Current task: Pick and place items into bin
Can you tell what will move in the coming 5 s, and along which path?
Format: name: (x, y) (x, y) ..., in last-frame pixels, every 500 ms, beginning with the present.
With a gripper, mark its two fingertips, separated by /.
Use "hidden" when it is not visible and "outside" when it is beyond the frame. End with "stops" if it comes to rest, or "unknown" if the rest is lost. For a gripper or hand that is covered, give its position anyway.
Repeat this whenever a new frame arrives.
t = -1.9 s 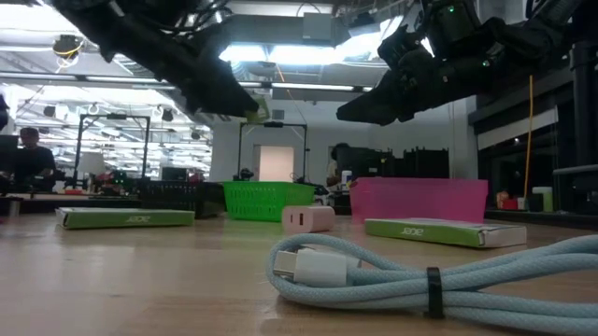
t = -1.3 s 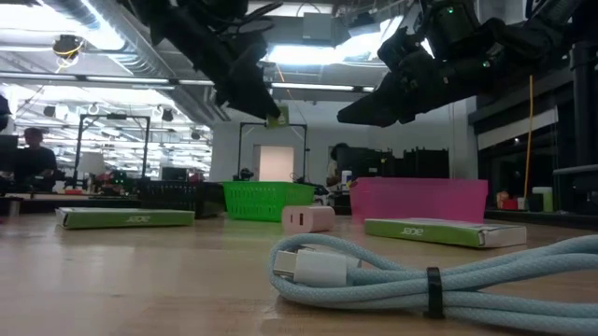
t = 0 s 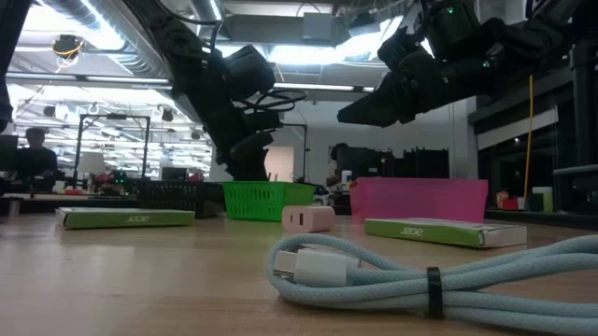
robot's left gripper: (263, 195)/(268, 196) (276, 184)/(284, 185) (274, 179)/(281, 180) (266, 116)/(269, 114) (220, 77)/(218, 70) (177, 74)/(173, 70) (141, 99)/(138, 97) (98, 133)/(97, 133) (83, 139)/(83, 139) (78, 144)/(78, 144) (103, 132)/(103, 132)
robot's right gripper: (339, 116)/(337, 119) (339, 116)/(337, 119) (339, 116)/(337, 119) (339, 116)/(337, 119) (337, 110)/(335, 114) (337, 82)/(333, 88) (340, 74)/(335, 82) (339, 74)/(335, 81) (336, 75)/(333, 82) (308, 78)/(306, 85) (260, 102)/(260, 105)

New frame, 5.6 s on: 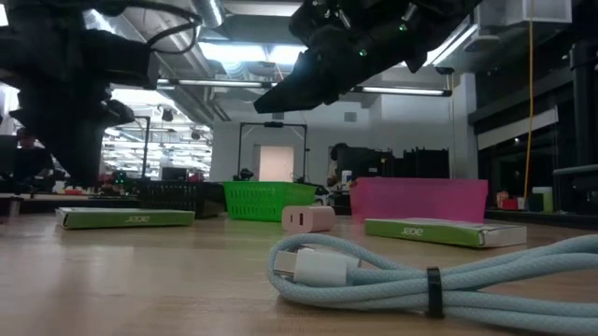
green and white Acer box: (125, 217) (127, 217) (128, 217) (125, 217) (117, 217) (104, 218) stops
robot's left gripper: (91, 185)/(91, 185) (81, 190)/(81, 190) (74, 214)/(74, 214) (67, 216)/(67, 216) (50, 217)/(50, 217) (30, 218)/(30, 218) (30, 218)/(30, 218) (34, 217)/(33, 217) (38, 217)/(38, 217) stops
robot's right gripper: (256, 106)/(256, 109) (258, 110)/(258, 112) (258, 110)/(258, 112) (262, 115)/(262, 120) (240, 130)/(242, 138) (195, 129)/(201, 142) (181, 141)/(202, 172) (171, 170)/(197, 204) (162, 162)/(185, 195) (163, 188)/(187, 217) (157, 191)/(180, 222)

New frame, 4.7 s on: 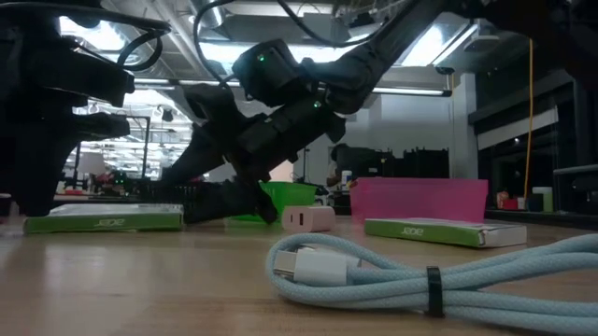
green and white Acer box: (105, 218) (105, 217) (112, 204) (118, 188) (124, 168) (156, 87) (214, 43) (245, 35) (249, 33) (249, 33) (243, 22)
robot's left gripper: (38, 217)/(38, 217) (39, 217)/(39, 217) (47, 216)/(47, 216) (49, 217)/(49, 217) (58, 158)/(58, 158) (110, 26)/(110, 26) (143, 20)/(142, 20) (195, 31)/(193, 25) (211, 40)/(212, 29) (222, 25)/(220, 14) (223, 29)/(222, 26)
robot's right gripper: (161, 191)/(184, 220) (156, 192)/(178, 222) (142, 179)/(162, 214) (150, 194)/(152, 196) (151, 188)/(152, 190) (184, 102)/(184, 104) (243, 60)/(244, 61) (267, 49)/(267, 50) (270, 59)/(270, 60) stops

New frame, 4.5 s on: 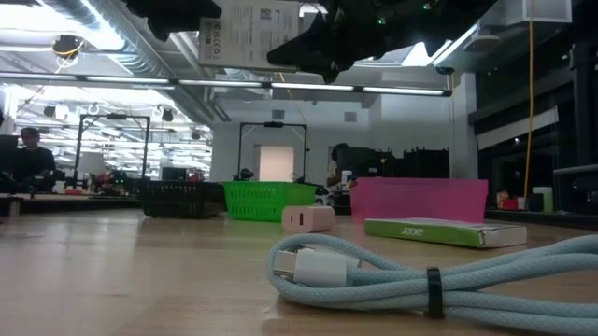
green and white Acer box: (249, 33) (243, 22) (237, 12) (228, 17) (215, 45) (203, 72) (196, 93) (193, 120) (194, 151) (191, 166) (185, 178)
robot's left gripper: (222, 25)/(220, 14) (223, 29)/(222, 26) (210, 9)/(210, 7) (208, 10)/(208, 8) (197, 33)/(198, 32) (182, 58)/(184, 57) (176, 87)/(179, 86) (174, 113)/(178, 112) (184, 143)/(188, 142) (180, 154)/(184, 154) (177, 159)/(187, 158)
robot's right gripper: (270, 59)/(270, 60) (270, 59)/(270, 60) (265, 38)/(265, 41) (263, 29)/(264, 33) (268, 46)/(270, 49) (294, 55)/(295, 57) (346, 54)/(345, 57) (348, 60)/(347, 62) (349, 66)/(348, 69) stops

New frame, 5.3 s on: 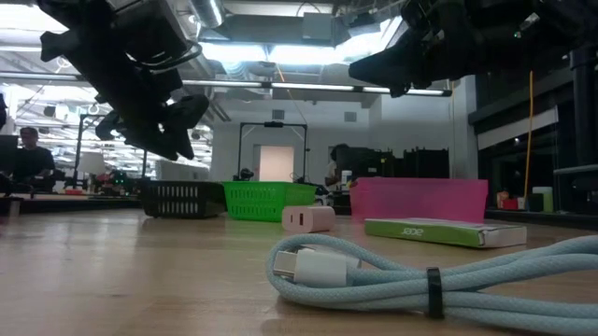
green and white Acer box: (182, 185) (178, 200) stops
robot's left gripper: (177, 159)/(191, 158) (181, 149)/(193, 149) (199, 99)/(205, 98) (192, 46)/(192, 46) (148, 32)/(148, 32) (73, 60)/(73, 60) outside outside outside outside outside
robot's right gripper: (350, 69)/(348, 72) (350, 69)/(348, 72) (350, 69)/(348, 71) (351, 42)/(348, 46) (358, 33)/(355, 37) (360, 46)/(357, 51) (357, 67)/(354, 73) (357, 35)/(353, 42) stops

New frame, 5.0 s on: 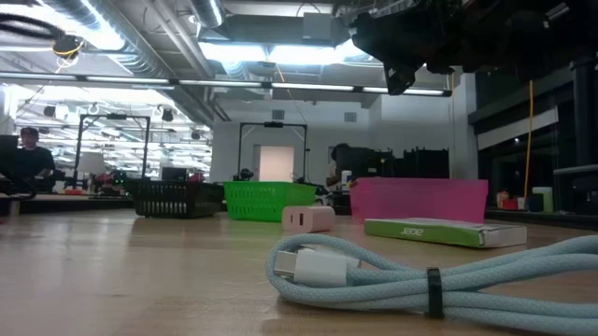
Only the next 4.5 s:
bundled red cable: hidden hidden hidden hidden (45, 58) (61, 39) (148, 44) (211, 42) (241, 41) (251, 44)
robot's left gripper: outside outside outside outside (5, 80)/(4, 80) (63, 39)/(62, 39) (151, 45)/(151, 44) (218, 23)/(217, 22) (243, 50)/(242, 50) (253, 50)/(252, 50)
robot's right gripper: (357, 32)/(353, 38) (357, 30)/(353, 36) (357, 30)/(353, 36) (357, 30)/(353, 37) (357, 31)/(353, 37) (352, 57)/(348, 63) (357, 27)/(352, 34) (356, 25)/(352, 32) (351, 9)/(346, 16) outside

